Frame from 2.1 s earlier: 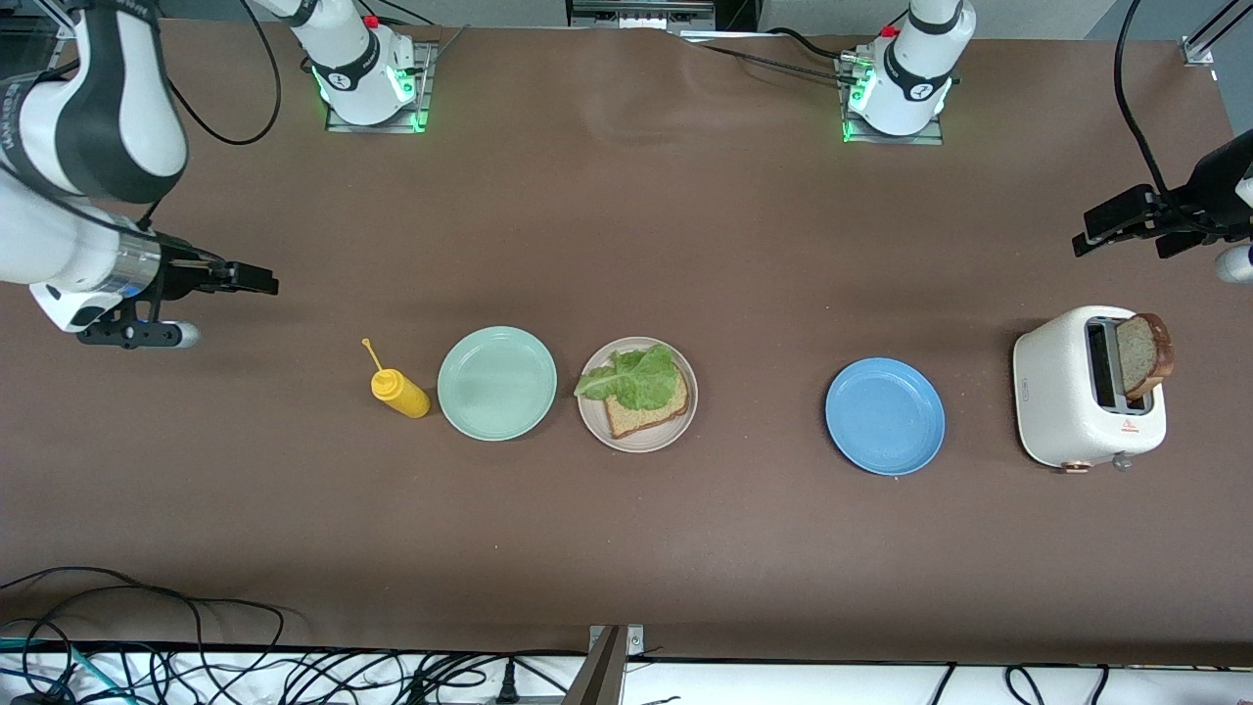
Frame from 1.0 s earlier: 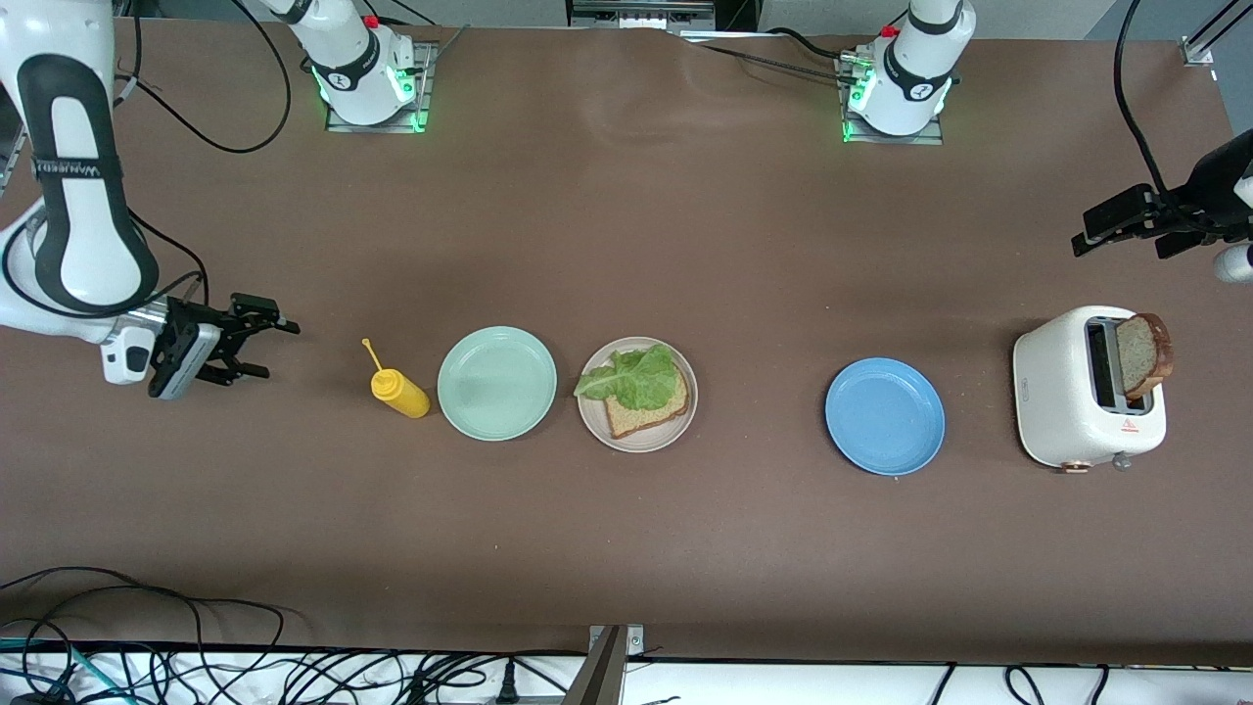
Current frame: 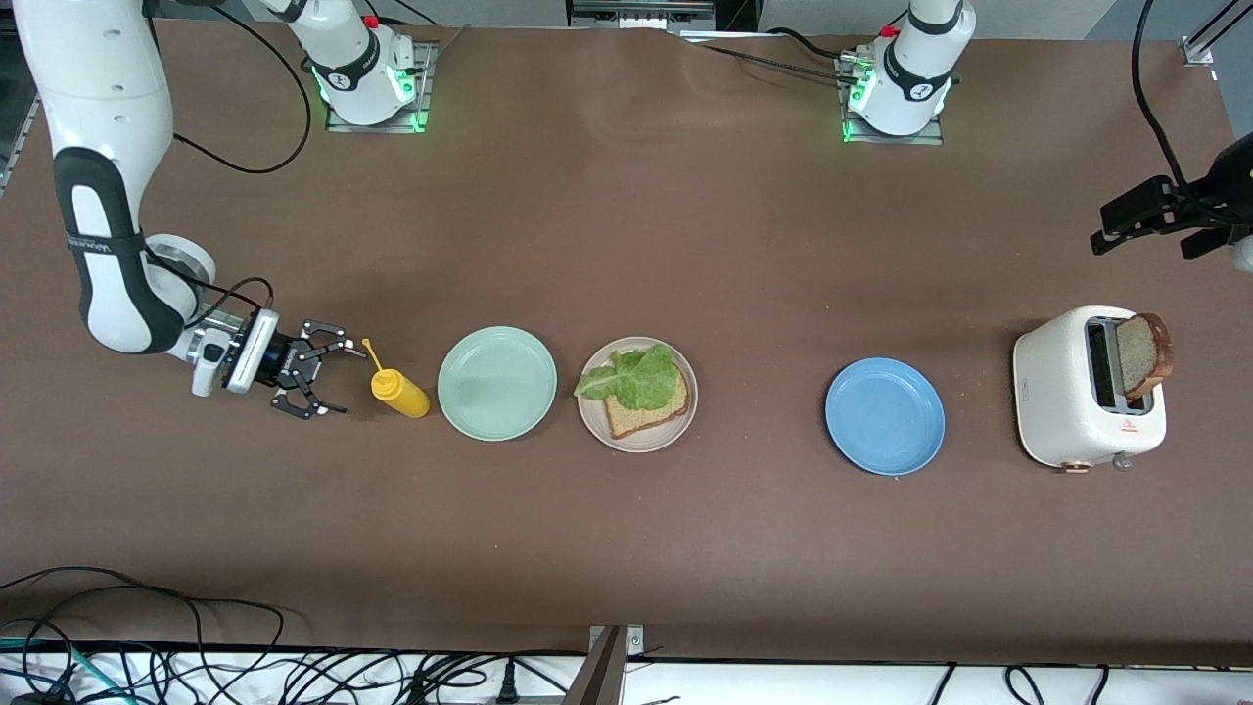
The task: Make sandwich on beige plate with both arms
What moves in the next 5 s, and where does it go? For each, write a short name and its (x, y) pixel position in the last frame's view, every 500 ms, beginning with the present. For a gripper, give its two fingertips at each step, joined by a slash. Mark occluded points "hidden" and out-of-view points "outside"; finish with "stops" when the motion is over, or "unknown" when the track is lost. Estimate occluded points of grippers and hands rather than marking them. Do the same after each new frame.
yellow mustard squeeze bottle: (397, 390) (397, 390) (397, 390) (397, 392) (397, 392) (388, 394) (361, 401) (365, 415) (385, 412) (401, 385) (411, 354)
robot's right gripper: (347, 409)/(367, 358) (373, 406)/(390, 355) (384, 411)/(402, 359) (394, 415)/(407, 372) (405, 401)/(409, 387) (405, 401)/(407, 393) (355, 409)/(356, 406) (369, 415)/(370, 412) (368, 415)/(369, 412) (413, 396)/(414, 393) (434, 361)/(435, 358)

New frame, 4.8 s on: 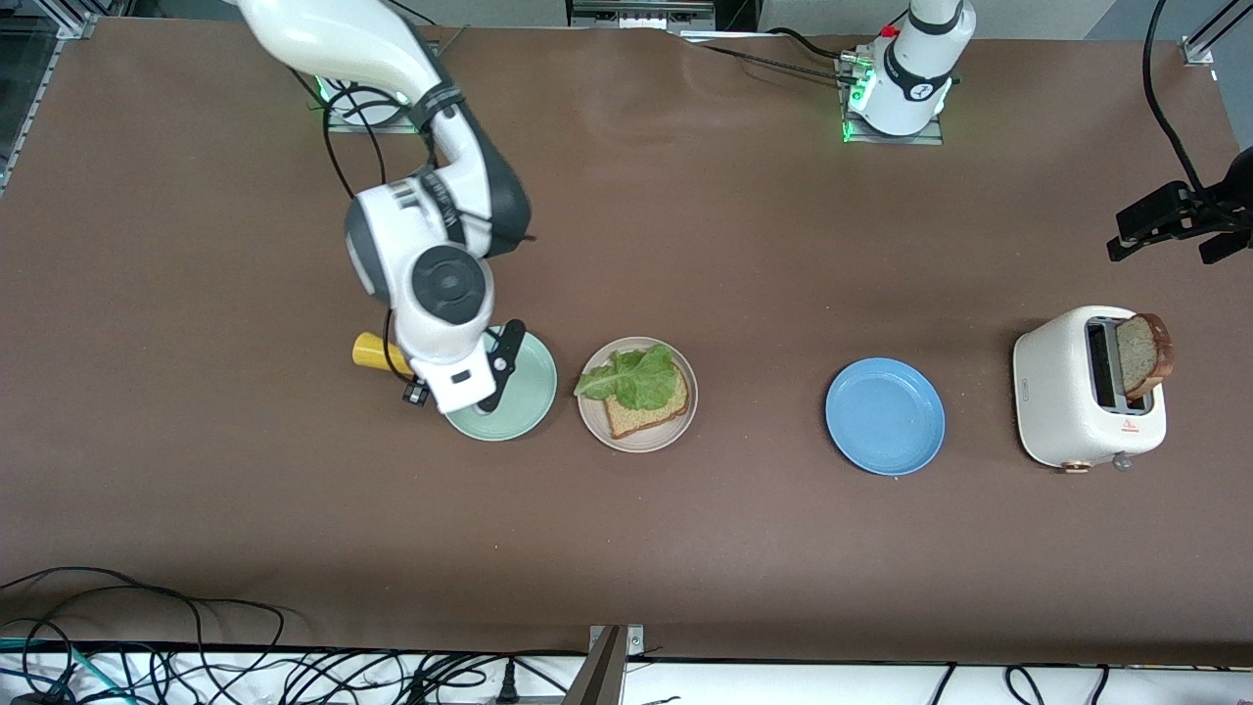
yellow mustard squeeze bottle: (392, 356) (434, 351) (477, 346) (498, 346) (436, 361) (378, 402) (366, 430) (359, 421) (372, 394) (392, 378) (396, 376)
robot's right gripper: (425, 376)/(426, 373) (458, 349)/(459, 346) (517, 355)/(518, 353) (524, 359)/(525, 356) (472, 378)/(474, 375) (386, 418)/(388, 415) (377, 445)/(378, 442) (376, 429)/(377, 426) (379, 391)/(379, 387) (400, 379)/(400, 375) (406, 378)/(406, 375)

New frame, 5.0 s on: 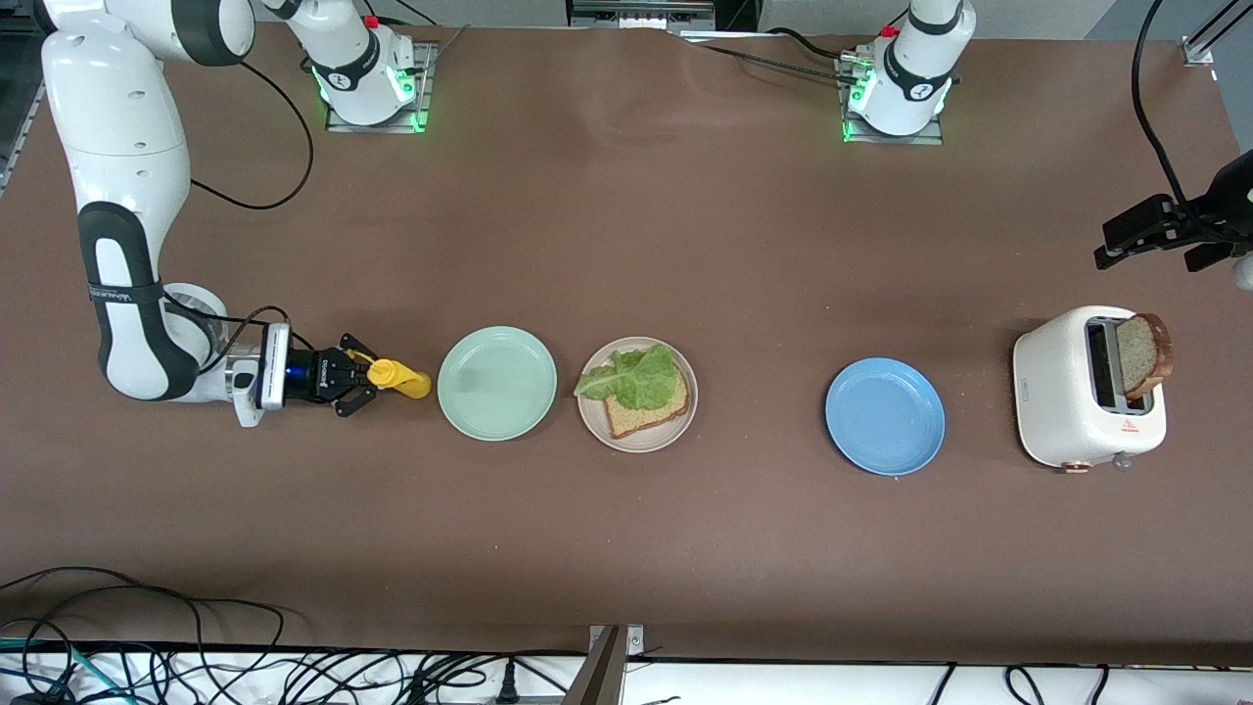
robot's left gripper: (1101, 260)/(1184, 262) (1099, 262)/(1182, 264) (1103, 264)/(1186, 265) (1091, 263)/(1174, 266) (1073, 261)/(1156, 267) (1085, 264)/(1169, 268) (1116, 277)/(1202, 276) (1156, 313)/(1238, 317) (1176, 346)/(1251, 352) (1160, 366)/(1230, 372) (1139, 365)/(1202, 370)
robot's right gripper: (406, 378)/(406, 374) (405, 388)/(406, 370) (387, 408)/(392, 354) (358, 405)/(363, 352) (315, 421)/(320, 366) (280, 435)/(286, 379) (255, 426)/(274, 376) (204, 401)/(244, 359) (144, 355)/(195, 316) (105, 290)/(171, 274) (125, 260)/(194, 258)

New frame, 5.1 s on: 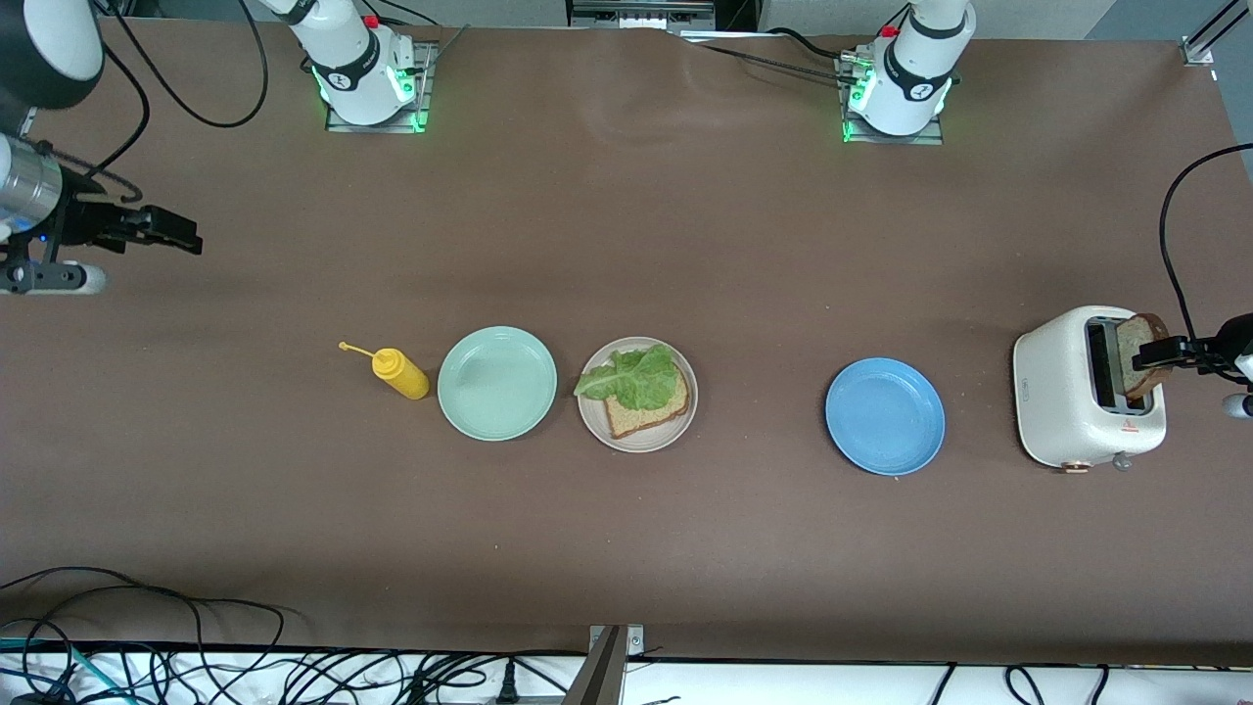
toast slice with brown crust: (1141, 356) (1142, 356) (1145, 356) (1160, 356) (1162, 347) (1105, 352) (1009, 357) (915, 367) (824, 378) (747, 387) (699, 392)
robot's left gripper: (1137, 364)/(1198, 367) (1138, 362)/(1176, 364) (1158, 360)/(1166, 362) (1184, 356)/(1192, 358) (1202, 336)/(1210, 337) (1142, 349)/(1148, 349) (1041, 357)/(1046, 357) (945, 361)/(948, 361) (854, 377)/(856, 376) (766, 390)/(769, 388) (705, 404)/(707, 402)
robot's right gripper: (124, 247)/(195, 248) (100, 225)/(174, 227) (105, 222)/(179, 229) (108, 223)/(182, 231) (108, 229)/(182, 237) stops

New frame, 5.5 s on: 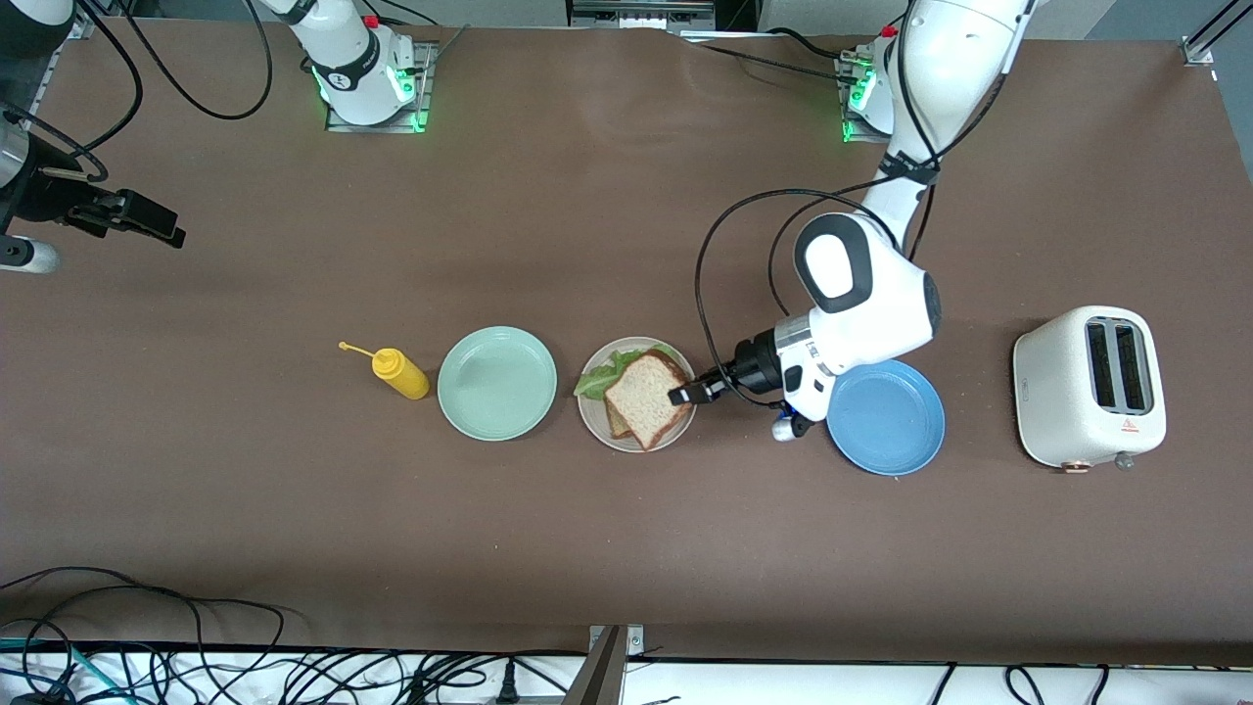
robot's left gripper: (671, 398)/(673, 396) (656, 393)/(658, 391) (650, 392)/(652, 391) (650, 393)/(652, 392) (654, 399)/(665, 394) (663, 406)/(691, 397) (698, 423)/(729, 415) (742, 440)/(778, 433) (823, 419)/(870, 418) (903, 408)/(959, 408) (986, 385)/(1051, 385)
robot's right gripper: (107, 231)/(177, 241) (107, 231)/(177, 241) (107, 231)/(177, 241) (107, 231)/(177, 241) (107, 231)/(177, 241) (107, 231)/(177, 241) (107, 231)/(178, 241) (100, 229)/(170, 239) (104, 215)/(175, 225) (88, 240)/(161, 248) (66, 219)/(143, 226)

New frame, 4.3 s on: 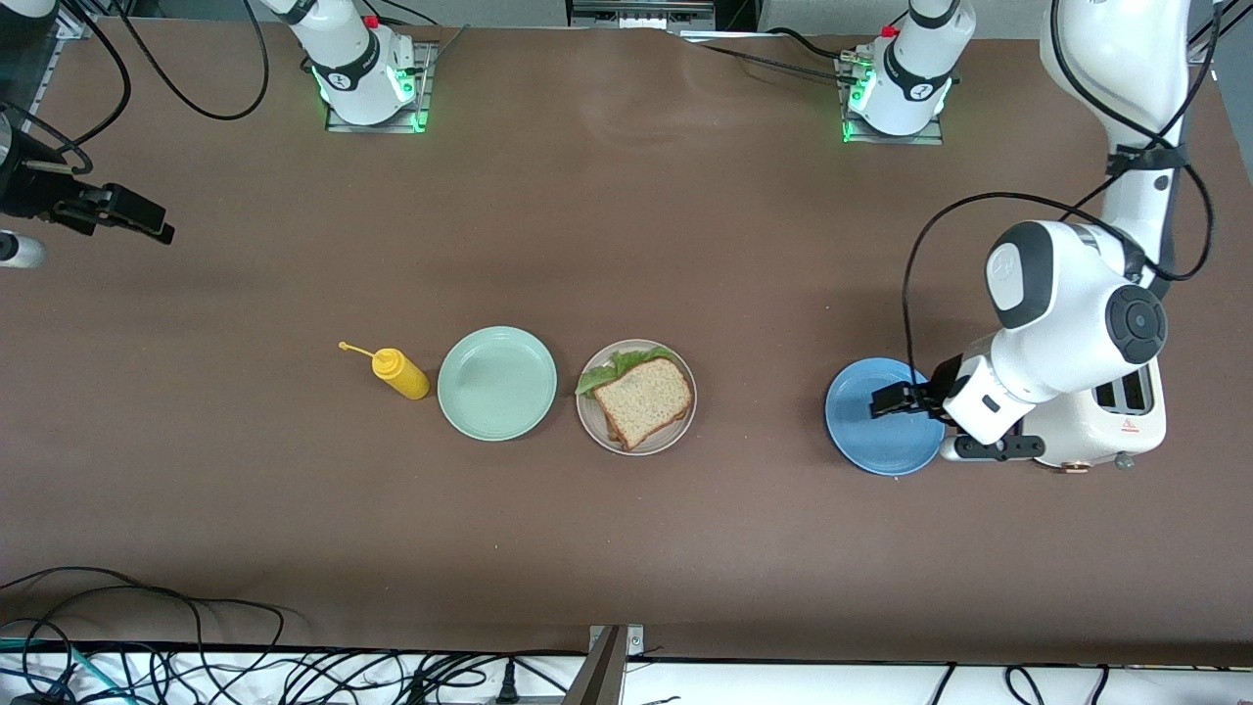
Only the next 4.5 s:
robot's left gripper: (873, 410)/(926, 411) (955, 399)/(1015, 398) (1029, 363)/(1099, 361) (1070, 313)/(1145, 310) (1084, 276)/(1167, 275) (1094, 256)/(1178, 257) (1076, 246)/(1160, 249) stops
robot's right gripper: (95, 229)/(167, 237) (63, 233)/(140, 240) (69, 218)/(146, 225) (74, 213)/(152, 220) (70, 213)/(148, 220) (65, 216)/(144, 223) (65, 217)/(144, 224) (64, 219)/(143, 226) (63, 224)/(143, 231) (62, 229)/(141, 236)

